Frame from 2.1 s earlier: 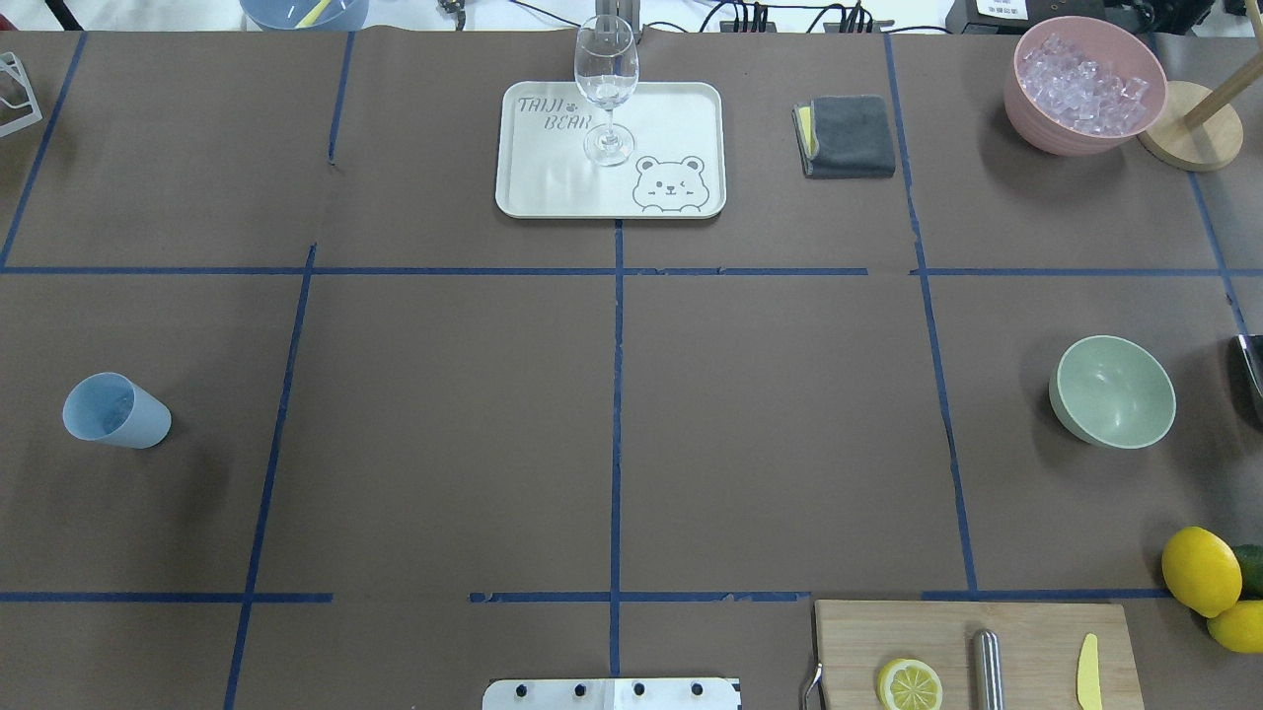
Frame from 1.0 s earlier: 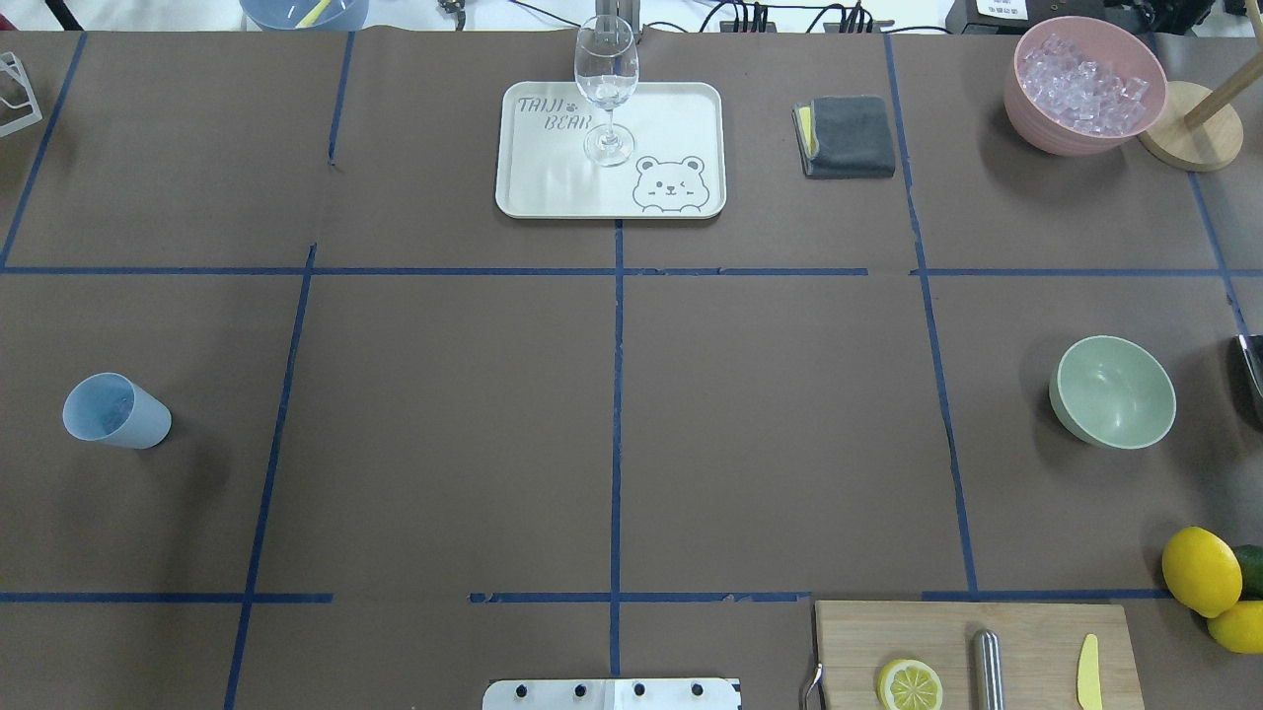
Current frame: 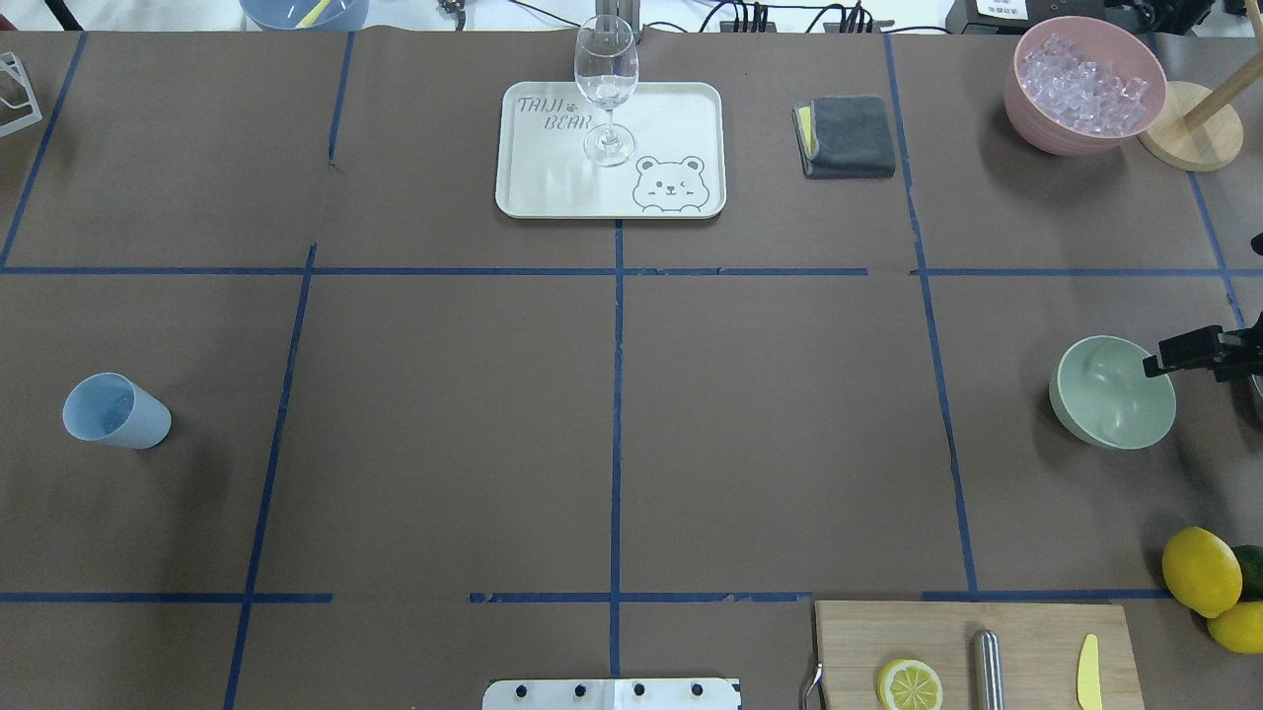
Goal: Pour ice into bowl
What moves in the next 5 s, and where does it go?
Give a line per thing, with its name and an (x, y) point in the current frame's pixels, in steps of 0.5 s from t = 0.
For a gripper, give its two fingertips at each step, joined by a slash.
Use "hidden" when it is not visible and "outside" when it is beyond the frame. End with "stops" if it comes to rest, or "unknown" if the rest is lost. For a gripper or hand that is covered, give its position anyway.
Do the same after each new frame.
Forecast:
green bowl: (1113, 392) (1113, 392) (1045, 365) (907, 355) (704, 366) (500, 377) (502, 385) stops
robot's left gripper: outside outside outside outside outside outside outside (73, 276)/(130, 301) (101, 361)/(173, 375) (72, 399)/(149, 402) (50, 423)/(130, 428)
robot's right gripper: (1139, 383)/(1204, 387) (1122, 396)/(1165, 398) (1101, 379)/(1105, 380) (910, 361)/(913, 362) (629, 388)/(632, 390) (551, 405)/(555, 407) (537, 396)/(560, 410) (559, 304)/(626, 351) (612, 294)/(679, 342) (620, 296)/(686, 343) (622, 297)/(689, 344)

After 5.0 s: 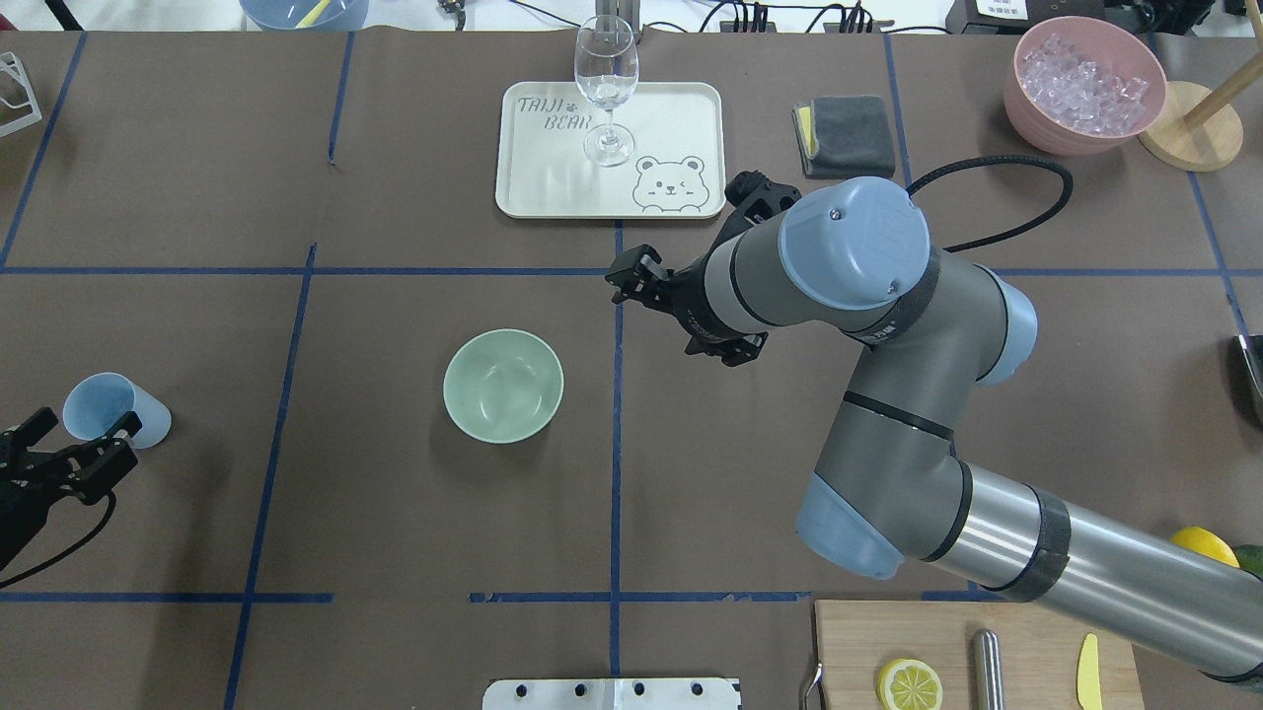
light blue cup: (116, 410) (116, 410) (116, 410) (115, 409) (106, 406) (103, 402) (103, 402) (103, 402) (101, 390) (162, 353) (255, 332)
robot's left gripper: (50, 424)/(129, 428) (45, 438)/(124, 443) (68, 439)/(145, 444) (84, 435)/(159, 437) (69, 414)/(146, 414) (71, 407)/(148, 405) (85, 401)/(160, 399) (89, 393)/(164, 389) (101, 382)/(155, 379) (175, 334)/(229, 342) (301, 282)/(358, 307)
robot's right gripper: (622, 297)/(689, 344) (622, 299)/(689, 345) (625, 301)/(691, 347) (624, 302)/(691, 348) (629, 304)/(695, 349) (631, 303)/(697, 347) (633, 298)/(699, 343) (633, 294)/(700, 339) (633, 293)/(699, 339) (635, 284)/(702, 331) (649, 271)/(715, 319)

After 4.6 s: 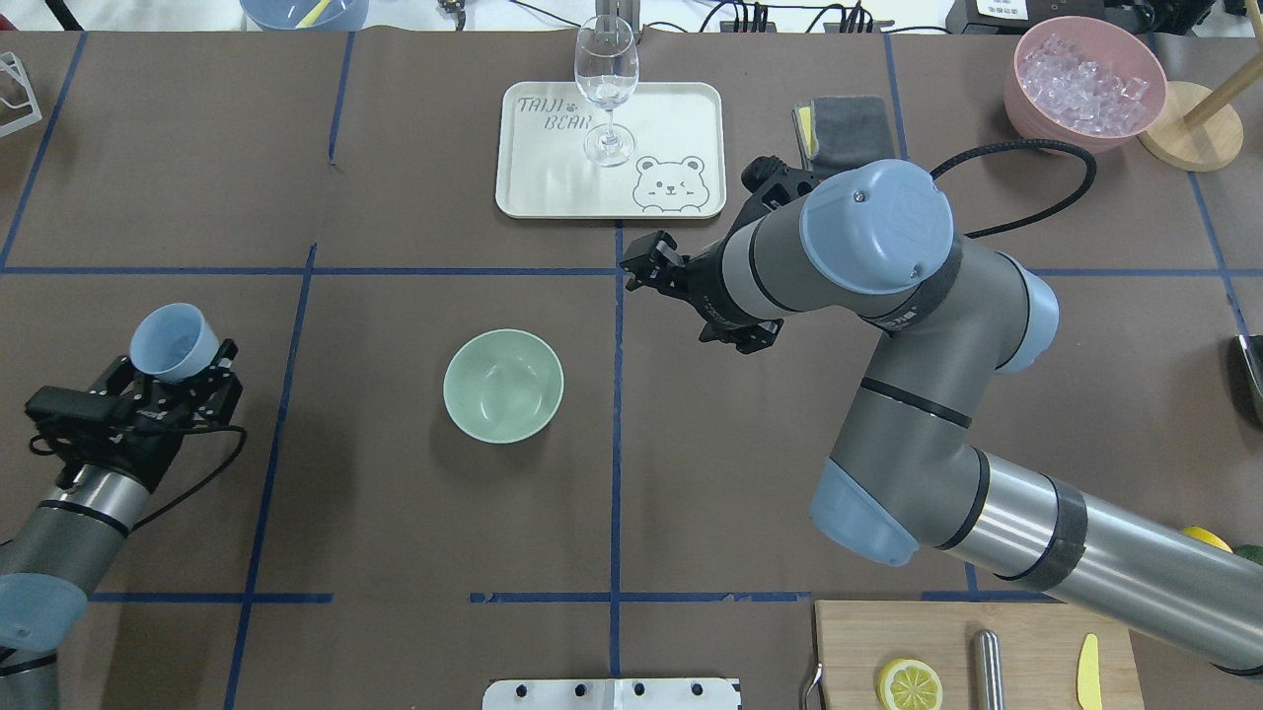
light blue cup: (176, 345) (275, 328) (374, 312) (405, 316) (415, 326) (425, 336) (429, 332) (422, 325) (402, 324) (358, 325) (180, 342)
small pile of ice cubes: hidden hidden (389, 308) (420, 330) (459, 360) (499, 390) (509, 394) stops
robot's left gripper: (207, 319)/(261, 331) (317, 276)/(374, 304) (369, 270)/(415, 308) (411, 280)/(433, 324) (438, 294)/(428, 335) (445, 295)/(422, 330) (446, 283)/(421, 319) (414, 278)/(423, 322) (368, 291)/(415, 326) (304, 313)/(366, 327) (157, 332)/(221, 335)
robot's right gripper: (637, 282)/(703, 329) (654, 270)/(720, 318) (673, 261)/(738, 310) (685, 254)/(749, 304) (697, 251)/(762, 301) (710, 251)/(774, 302) (718, 244)/(781, 295) (721, 244)/(784, 295) (729, 240)/(792, 292) (734, 232)/(796, 285) (744, 225)/(806, 278)

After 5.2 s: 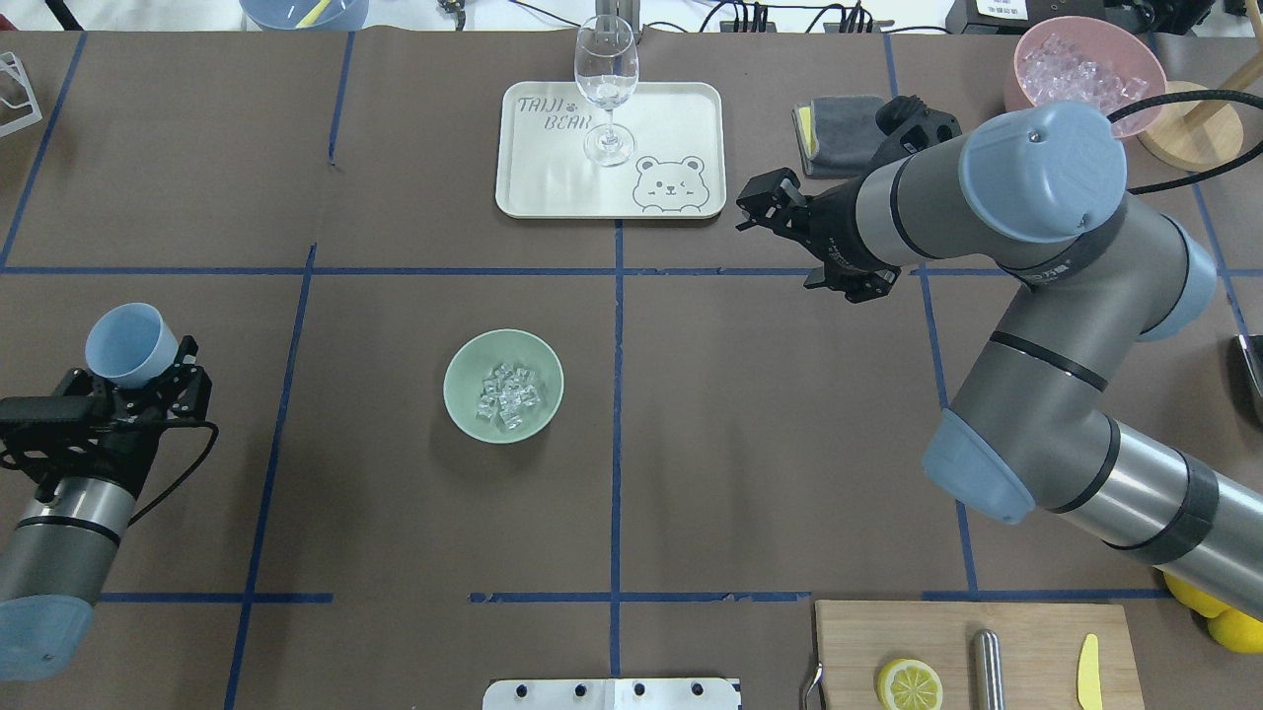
light blue cup: (132, 347) (79, 365) (88, 371) (96, 373) (93, 375) (93, 381) (91, 388) (91, 397) stops
robot's left gripper: (128, 338)/(190, 338) (72, 353)/(131, 354) (80, 359)/(138, 361) (98, 361)/(154, 363) (91, 363)/(147, 365) (76, 369)/(154, 372) (53, 378)/(131, 388) (71, 401)/(141, 422) (49, 423)/(116, 458) outside/(45, 521) outside
robot's right gripper: (745, 224)/(807, 277) (743, 221)/(806, 275) (744, 221)/(807, 275) (745, 224)/(808, 277) (744, 224)/(807, 278) (741, 223)/(804, 277) (737, 221)/(801, 275) (737, 222)/(802, 278) (737, 223)/(802, 279) (713, 255)/(780, 309) (637, 318)/(706, 370)

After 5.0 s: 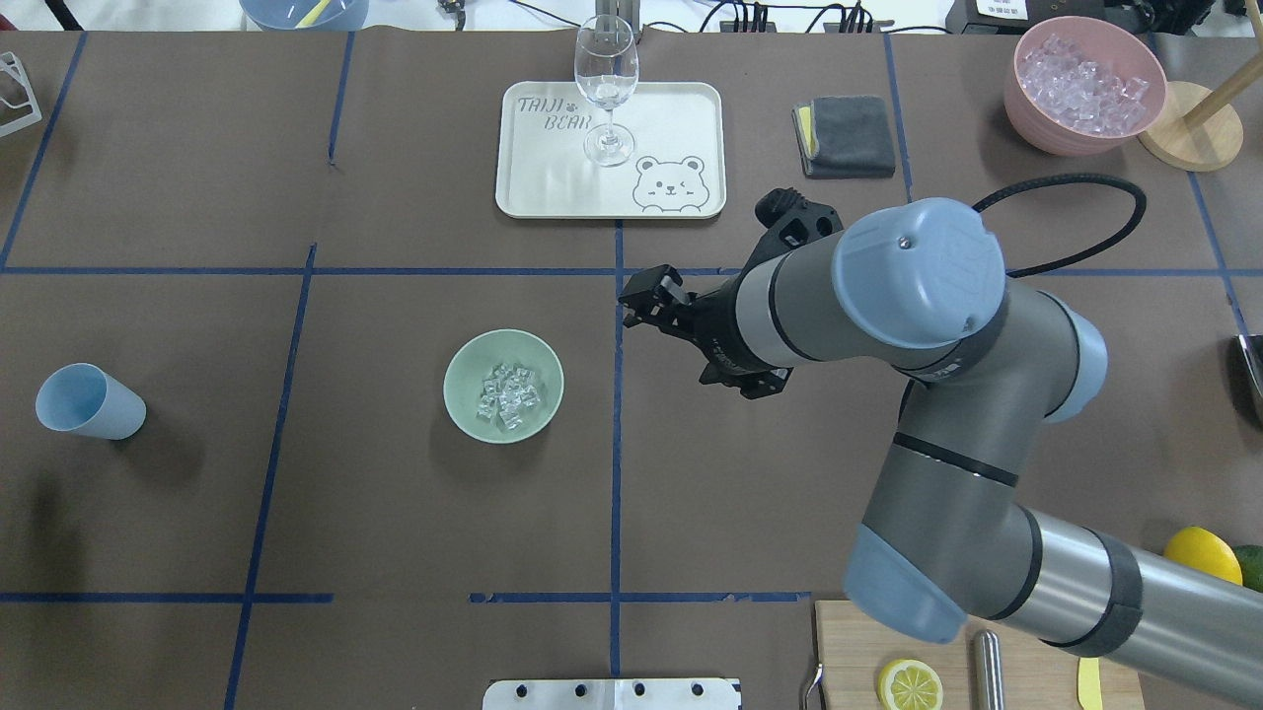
green bowl: (503, 387) (503, 387) (503, 387) (503, 383) (505, 369) (575, 346) (689, 337) (857, 354) (1005, 374) (1058, 372) (1079, 367)
small pile of ice cubes: (509, 394) (509, 394) (509, 394) (509, 392) (509, 379) (575, 357) (682, 349) (845, 366) (990, 386) (1036, 385) (1054, 383)
robot's left gripper: outside outside outside outside outside outside outside/(9, 270) outside/(48, 227) outside/(38, 224) stops
robot's right gripper: (634, 319)/(704, 371) (556, 332)/(622, 378) (530, 360)/(592, 402) (534, 398)/(590, 434) (554, 410)/(560, 413) (607, 386)/(611, 388) (807, 377)/(810, 379) (970, 381)/(974, 382) (1055, 388)/(1059, 389) (1110, 382)/(1114, 382) (1117, 381)/(1121, 382)

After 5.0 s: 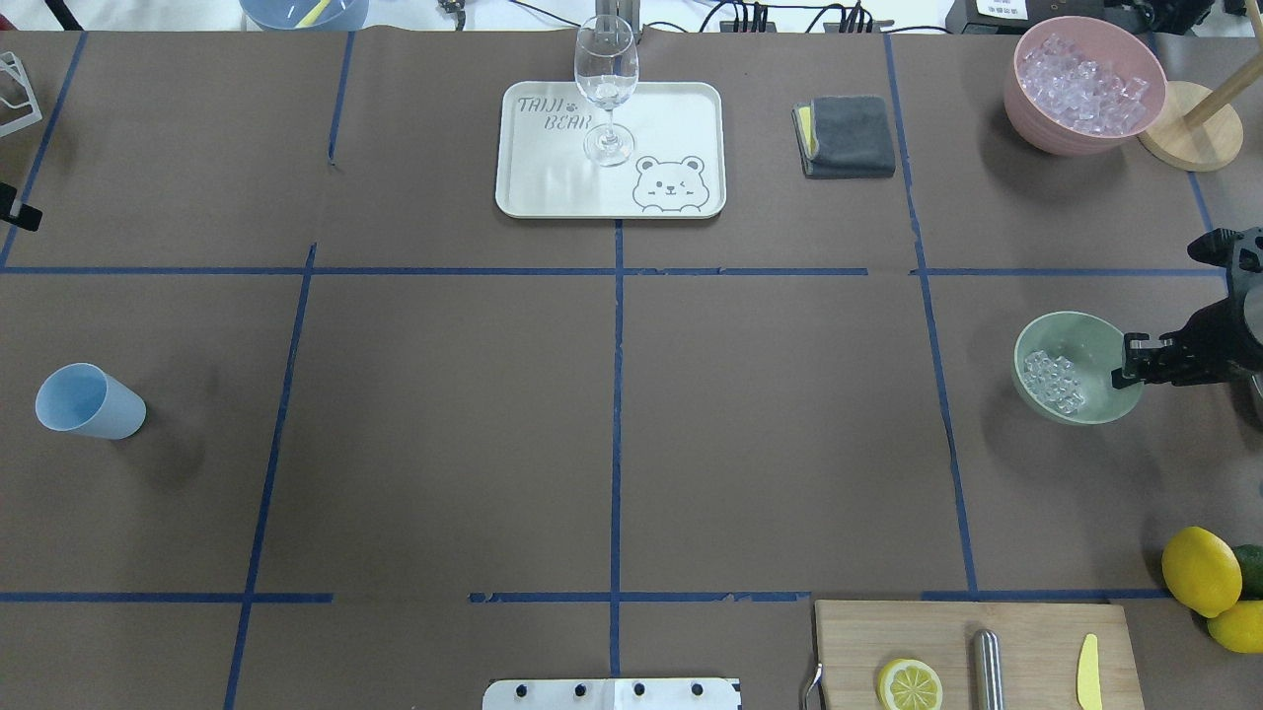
robot's left gripper: outside/(33, 221) outside/(32, 220) outside/(27, 221) outside/(5, 256) outside outside outside outside outside outside outside
robot's right gripper: (1117, 381)/(1122, 382) (1114, 387)/(1130, 390) (1149, 337)/(1200, 354) outside outside outside outside outside outside outside outside

